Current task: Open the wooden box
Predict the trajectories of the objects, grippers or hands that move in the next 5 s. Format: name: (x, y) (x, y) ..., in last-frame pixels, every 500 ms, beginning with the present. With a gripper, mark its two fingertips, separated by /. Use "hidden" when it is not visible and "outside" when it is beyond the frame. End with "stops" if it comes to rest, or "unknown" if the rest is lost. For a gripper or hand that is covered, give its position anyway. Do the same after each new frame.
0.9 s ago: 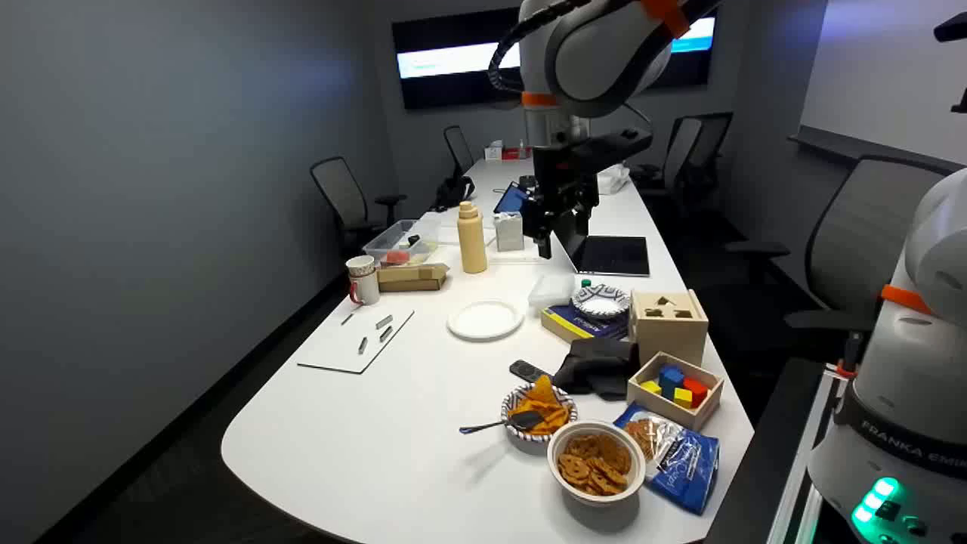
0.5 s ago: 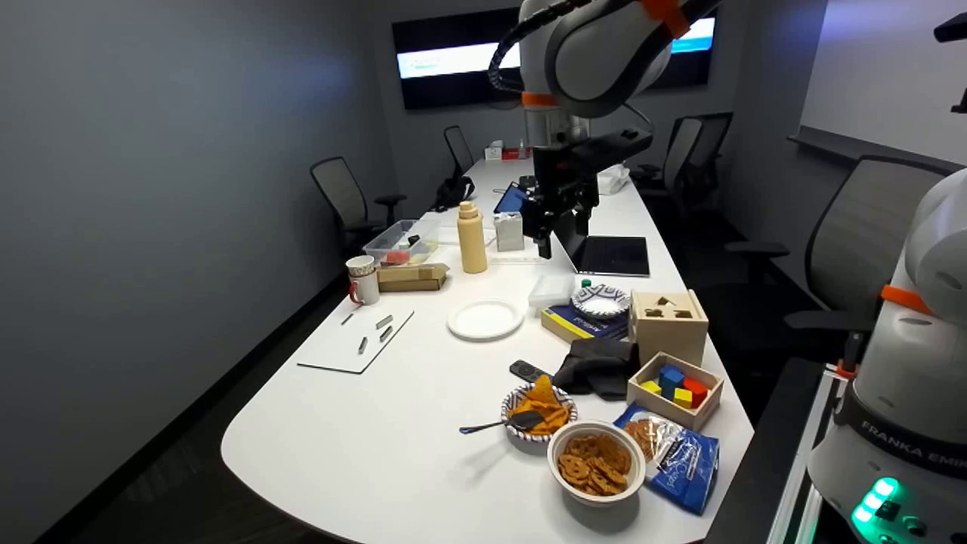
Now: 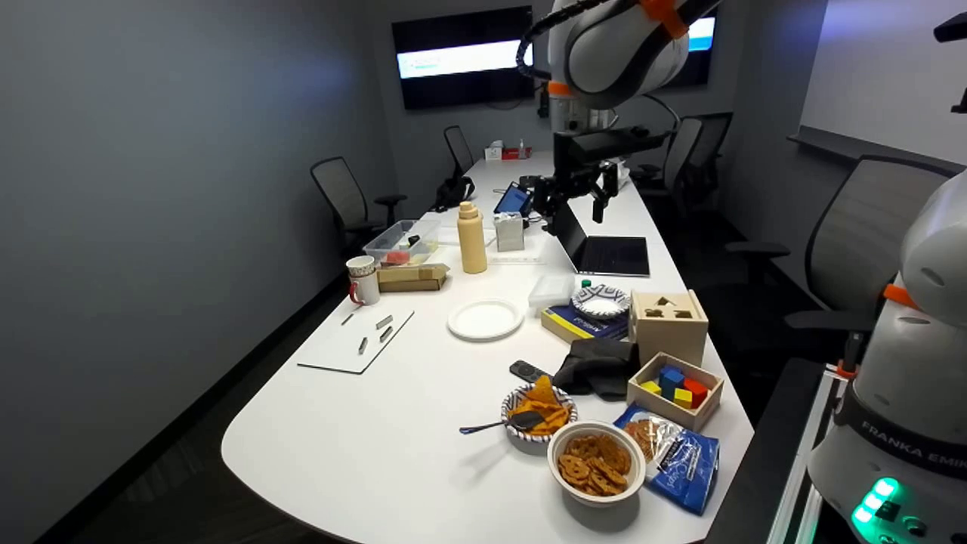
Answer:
gripper: (595, 221)/(554, 234) (632, 228)/(588, 231) (665, 244)/(621, 244) (701, 259)/(657, 263) (703, 280)/(660, 287) (699, 292)/(658, 300) (699, 303)/(658, 310) (697, 308)/(657, 314) (696, 309)/(656, 315) (696, 309)/(656, 313) (691, 306)/(652, 309)

